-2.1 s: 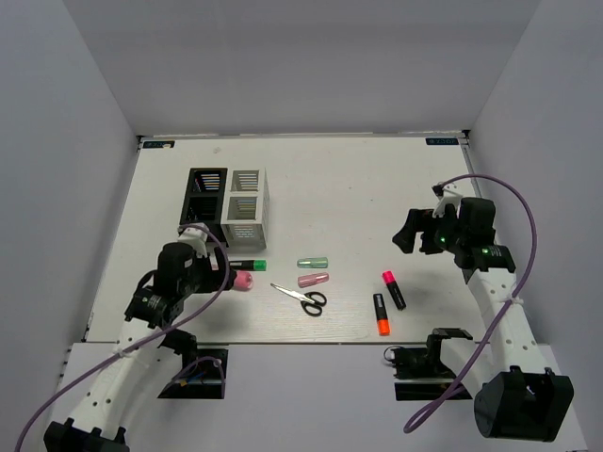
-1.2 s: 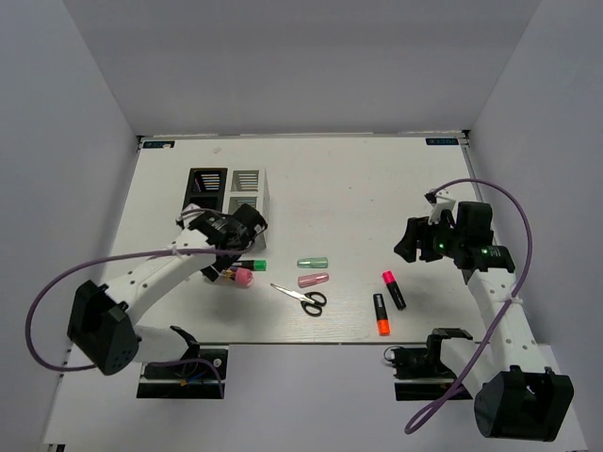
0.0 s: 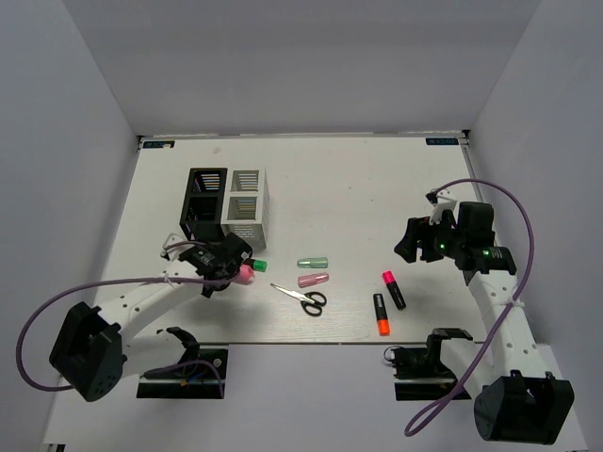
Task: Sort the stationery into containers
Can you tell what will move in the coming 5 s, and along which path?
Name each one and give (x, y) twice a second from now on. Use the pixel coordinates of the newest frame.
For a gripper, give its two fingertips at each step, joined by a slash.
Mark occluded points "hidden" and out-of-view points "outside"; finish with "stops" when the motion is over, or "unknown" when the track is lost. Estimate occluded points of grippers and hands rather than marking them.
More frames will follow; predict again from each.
pink-capped tube of pens: (236, 273) (234, 277) (234, 279) (234, 273) (227, 233) hidden (211, 151) (199, 163) (202, 167) (205, 174) (206, 181)
robot's left gripper: (204, 281)/(216, 260) (204, 280)/(216, 259) (201, 288)/(210, 271) (206, 276)/(217, 260) (203, 200)/(223, 193) (199, 122)/(219, 123) (190, 116)/(208, 116) (179, 138)/(196, 136) (182, 144)/(198, 142) (183, 153)/(200, 150) (184, 163)/(200, 160)

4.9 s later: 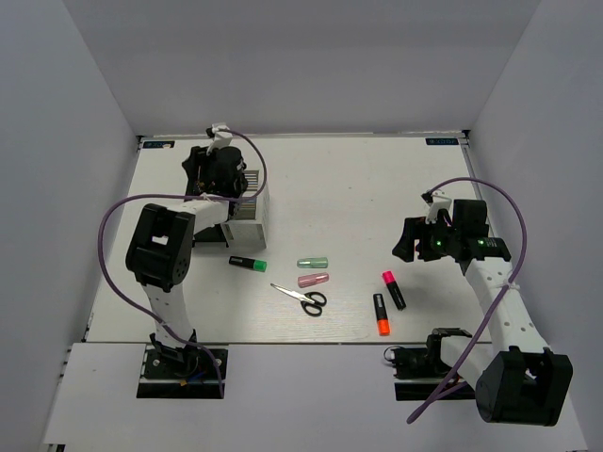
translucent green case: (313, 263) (313, 263) (313, 263) (313, 263) (313, 263) (313, 263) (313, 263) (313, 261) hidden hidden (244, 163)
robot's left gripper: (183, 163)/(199, 159) (180, 166)/(203, 161) (211, 164)/(234, 161) (244, 281)/(253, 285) (224, 277)/(247, 287) (217, 272)/(241, 279) (216, 272)/(240, 280) stops
robot's right gripper: (394, 251)/(415, 248) (394, 251)/(415, 248) (381, 258)/(393, 241) (344, 246)/(348, 230) (320, 259)/(321, 244) (307, 261)/(309, 245) (309, 266)/(310, 251) (309, 262)/(310, 257) (280, 195)/(281, 188) (242, 177)/(244, 171) (242, 163)/(244, 158)

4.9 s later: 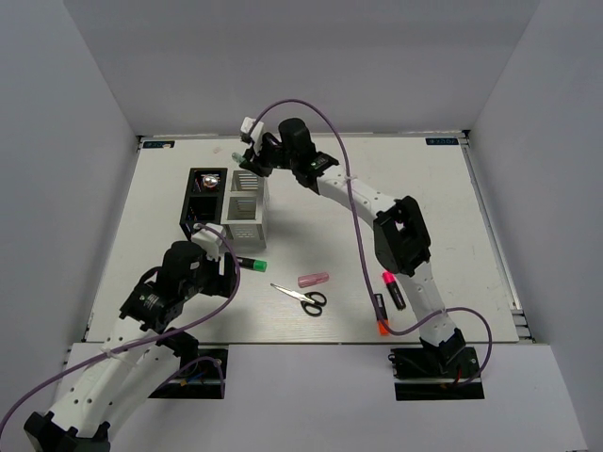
translucent green case: (244, 161) (245, 167) (245, 179) hidden hidden hidden hidden hidden hidden hidden hidden
robot's left gripper: (212, 271)/(237, 277) (212, 271)/(237, 278) (212, 271)/(237, 278) (225, 275)/(225, 275) (210, 271)/(239, 278) (206, 270)/(235, 276) stops
robot's right gripper: (240, 164)/(242, 159) (242, 170)/(244, 165) (242, 179)/(246, 170) (254, 182)/(263, 164) (327, 281)/(328, 269) (322, 289)/(316, 275) (316, 286)/(310, 271) (310, 278)/(310, 276) (309, 256)/(308, 250) (280, 192)/(280, 186) (250, 184)/(248, 179)

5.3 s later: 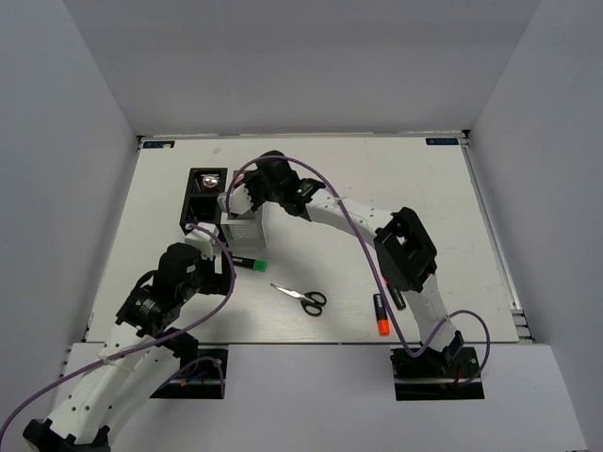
robot's left gripper: (204, 268)/(233, 274) (204, 268)/(233, 274) (204, 268)/(233, 274) (215, 270)/(221, 271) (218, 271)/(236, 273) (250, 277)/(250, 277) (310, 284)/(312, 286) (319, 285)/(326, 294) (312, 284)/(319, 291) (312, 286)/(318, 293) (301, 273)/(309, 278)
robot's right gripper: (248, 180)/(246, 175) (246, 180)/(244, 175) (249, 180)/(244, 170) (251, 177)/(251, 177) (286, 176)/(286, 176) (345, 279)/(345, 278) (371, 259)/(380, 250) (384, 259)/(394, 250) stops

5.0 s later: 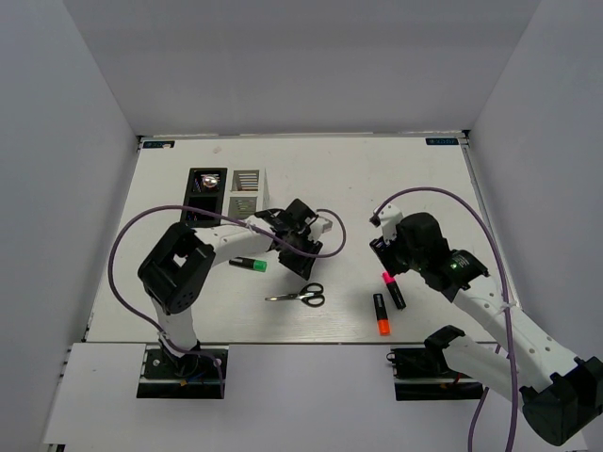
black-handled scissors: (300, 296) (300, 296) (300, 296) (300, 295) (301, 294) (274, 255) (222, 187) (190, 183) (183, 193) (187, 202) hidden
robot's left gripper: (301, 273)/(309, 278) (308, 276)/(316, 281) (308, 281)/(315, 287) (307, 282)/(311, 286) (310, 282)/(310, 282) (295, 260)/(295, 260) (220, 182)/(220, 182) (165, 165)/(165, 165) (173, 181)/(173, 181) (182, 188)/(183, 187) (239, 215)/(254, 212)
robot's right gripper: (382, 258)/(396, 247) (381, 260)/(396, 248) (381, 260)/(396, 248) (381, 260)/(396, 248) (382, 260)/(397, 248) (382, 259)/(397, 247) (380, 261)/(394, 249) (379, 264)/(393, 251) (380, 263)/(394, 251) (380, 266)/(395, 253) (384, 262)/(387, 259)

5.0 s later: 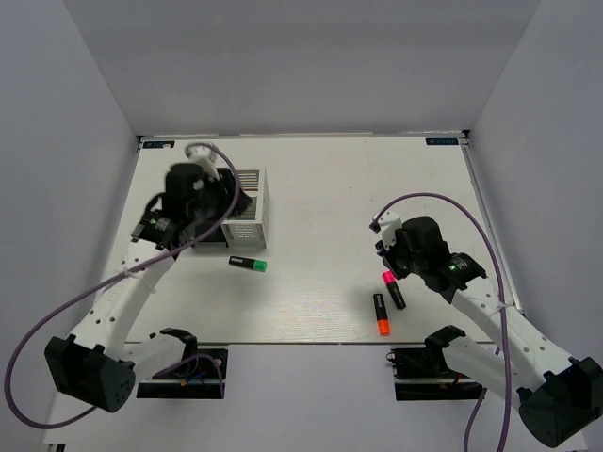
robot's left gripper: (235, 203)/(250, 200) (235, 287)/(256, 274) (236, 284)/(253, 266) (244, 275)/(259, 257) (242, 278)/(255, 262) (245, 276)/(258, 260) (242, 277)/(252, 264) (240, 279)/(247, 271) (244, 285)/(251, 280) (269, 261)/(277, 256) (270, 224)/(277, 217)

